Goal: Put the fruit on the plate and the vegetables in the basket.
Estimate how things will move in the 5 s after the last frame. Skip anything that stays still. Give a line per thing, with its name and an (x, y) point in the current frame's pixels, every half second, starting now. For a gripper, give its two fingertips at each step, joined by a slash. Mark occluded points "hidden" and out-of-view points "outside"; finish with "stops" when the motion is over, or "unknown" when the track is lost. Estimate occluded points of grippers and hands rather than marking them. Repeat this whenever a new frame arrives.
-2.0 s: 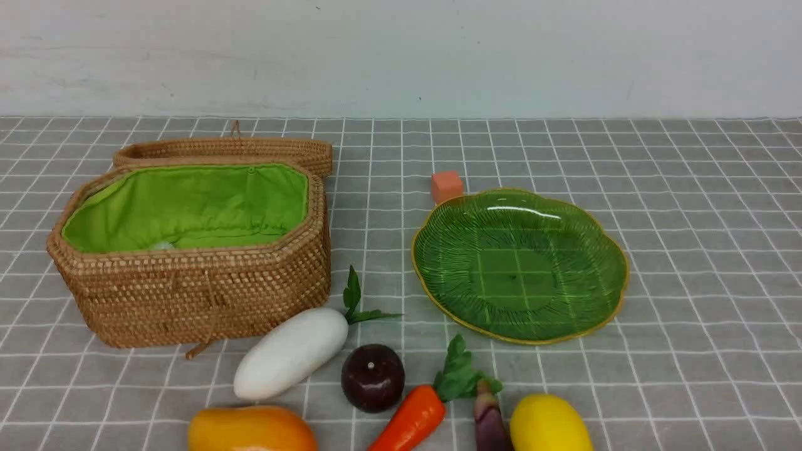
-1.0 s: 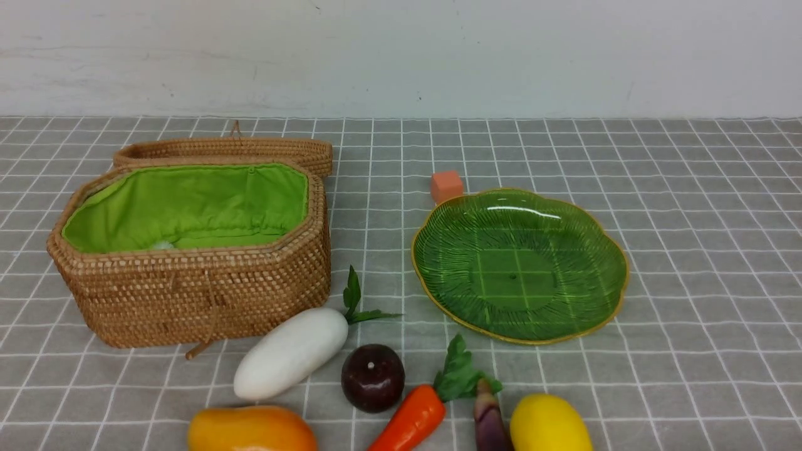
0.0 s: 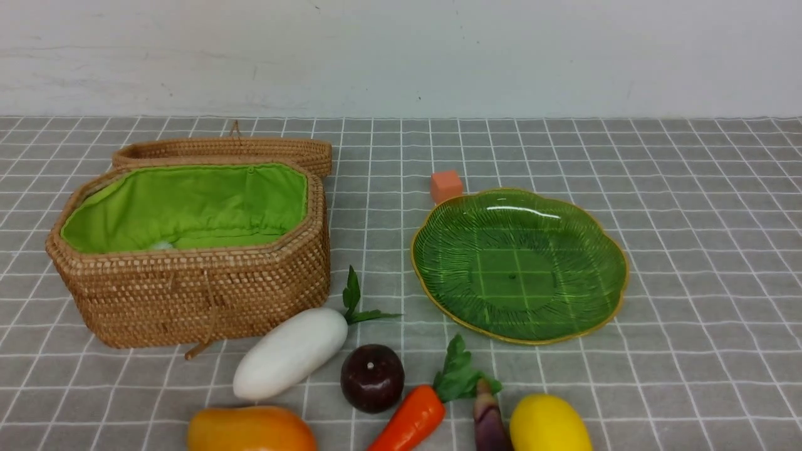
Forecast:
orange mango: (253, 435) (253, 435) (253, 435) (259, 435) (266, 436) (250, 446) (286, 320) (384, 268) (494, 243) (534, 272) (535, 278)
robot's left gripper: outside outside outside (201, 403)/outside (259, 420)/outside (255, 426)/outside (244, 323)/(274, 378) (441, 178)/(482, 201) (504, 232)/(546, 254) (507, 241)/(559, 271) (363, 193)/(408, 240)

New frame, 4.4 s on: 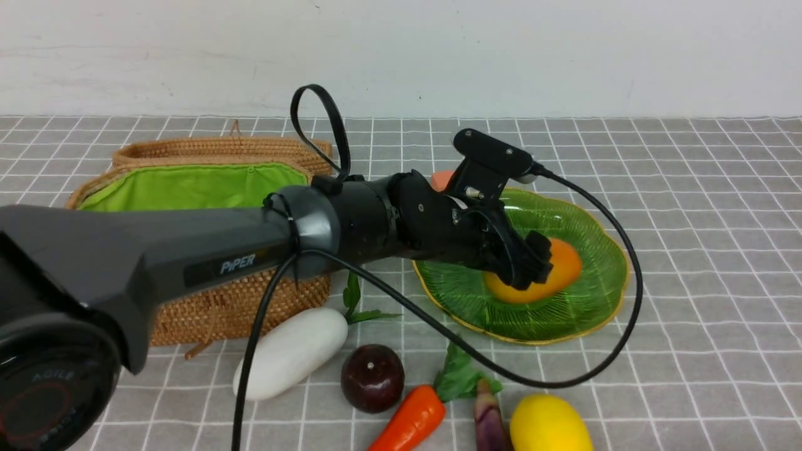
orange mango: (534, 271) (535, 277) (536, 283) (548, 281) (563, 273) stops
white radish with leaves: (293, 352) (293, 352) (293, 352) (293, 351) (292, 351) (274, 338) (226, 291) (181, 203) (179, 173) hidden hidden
robot's left gripper: (502, 234)/(556, 263) (440, 208)/(485, 254) (220, 283)/(270, 320) (260, 322)/(298, 361) (269, 348)/(301, 384) (255, 342)/(289, 379) (203, 302)/(238, 349) (113, 126)/(148, 178) (158, 167)/(191, 211) (135, 144)/(188, 193) (193, 210)/(250, 229)

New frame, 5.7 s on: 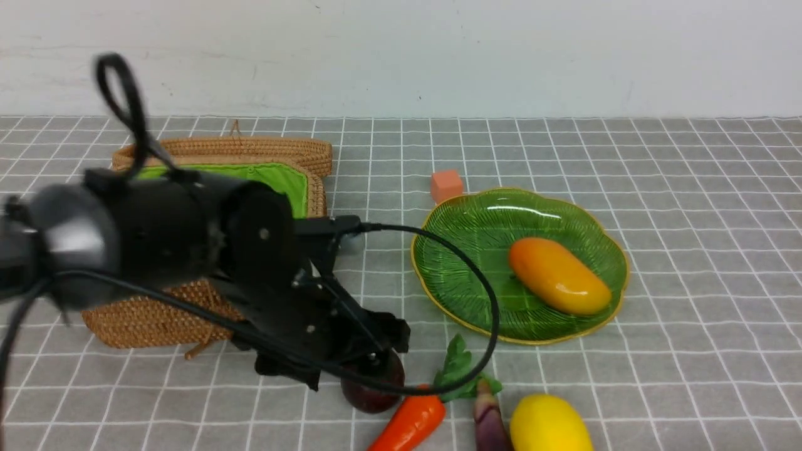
dark purple plum: (372, 377) (366, 361) (365, 353) (363, 353) (373, 353) (375, 345) (376, 337) (373, 324) hidden hidden (488, 294)
robot's left gripper: (324, 376)/(389, 378) (343, 399)/(381, 401) (358, 374)/(358, 374) (374, 287)/(379, 287) (342, 356)/(407, 364) (376, 352)/(376, 352) (361, 317)/(389, 320) (356, 353)/(407, 359) (389, 265)/(443, 268) (468, 271)/(524, 275) (405, 240)/(442, 250)

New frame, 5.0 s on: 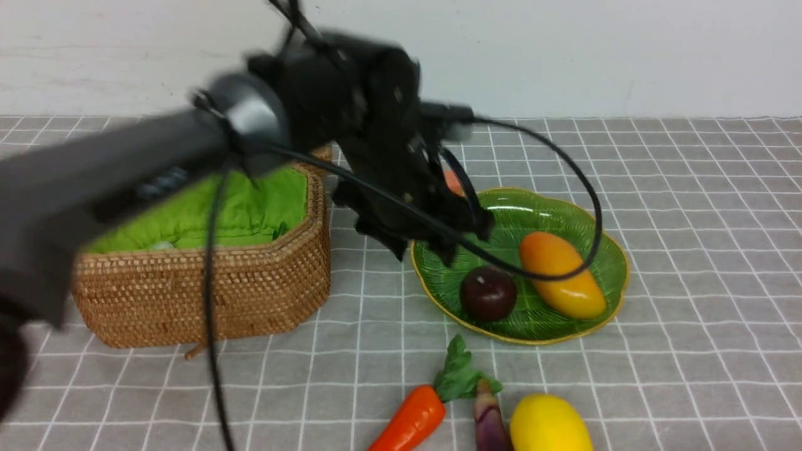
orange carrot with leaves: (419, 412) (419, 412) (419, 412) (384, 372) (279, 253) (174, 134) (197, 182) (213, 233) stops
robot's left gripper: (409, 246)/(451, 256) (305, 229)/(305, 229) (361, 379)/(399, 403) (395, 419)/outside (366, 300)/(397, 324) (167, 92)/(203, 109) (169, 134)/(224, 159) outside/(24, 83) outside (27, 358)/(27, 358) (1, 448)/(1, 448)

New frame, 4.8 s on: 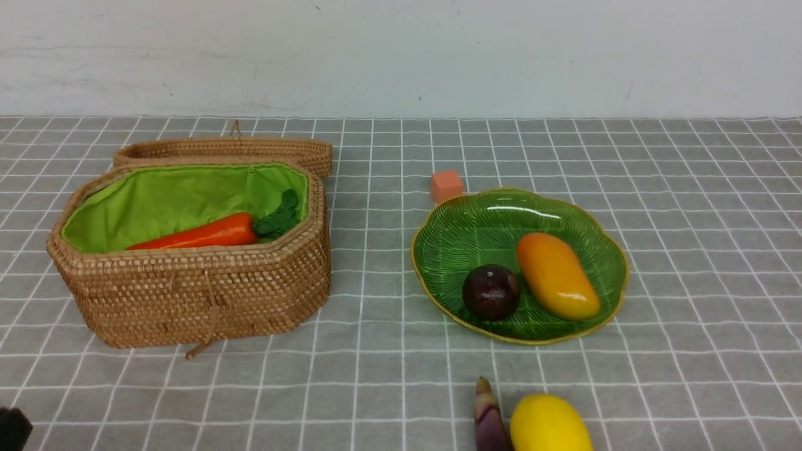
yellow lemon: (550, 431) (550, 431) (550, 431) (550, 431) (550, 431) (550, 431) (554, 429) (555, 427) (540, 364) (506, 209) (495, 193)
robot's left gripper: (7, 421)/(7, 421) outside outside stops
robot's right gripper: outside outside outside outside outside (745, 371)/(775, 373) (554, 424)/(617, 412) (522, 443)/(573, 439) (545, 397)/(596, 399) (493, 167)/(538, 173) (470, 216)/(516, 221)

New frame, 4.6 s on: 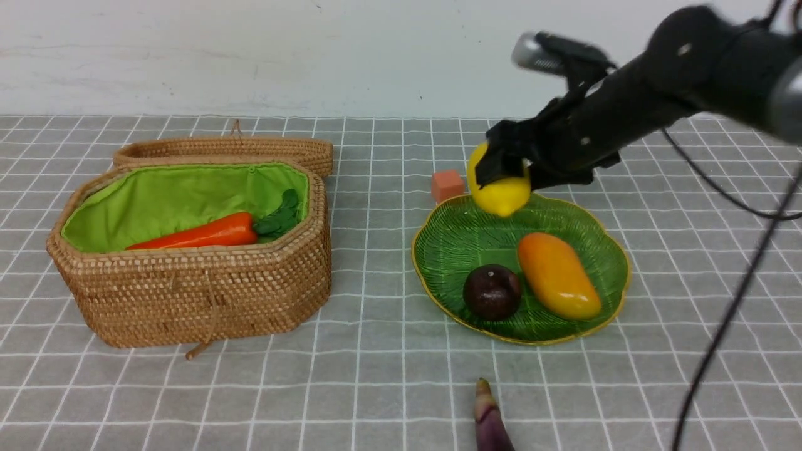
yellow lemon: (499, 178) (494, 197) (488, 215) (486, 224) stops
purple eggplant: (493, 433) (493, 433) (493, 433) (493, 433) (498, 436) (393, 282) (283, 195) (217, 220) (201, 227) stops
robot's right gripper: (480, 179)/(523, 183) (469, 215)/(519, 220) (501, 222)/(555, 220) outside/(529, 442) outside (360, 248)/(393, 238) (200, 113)/(232, 106) (213, 198)/(262, 166) (509, 61)/(509, 61) (663, 333)/(663, 333) (701, 364)/(702, 362)

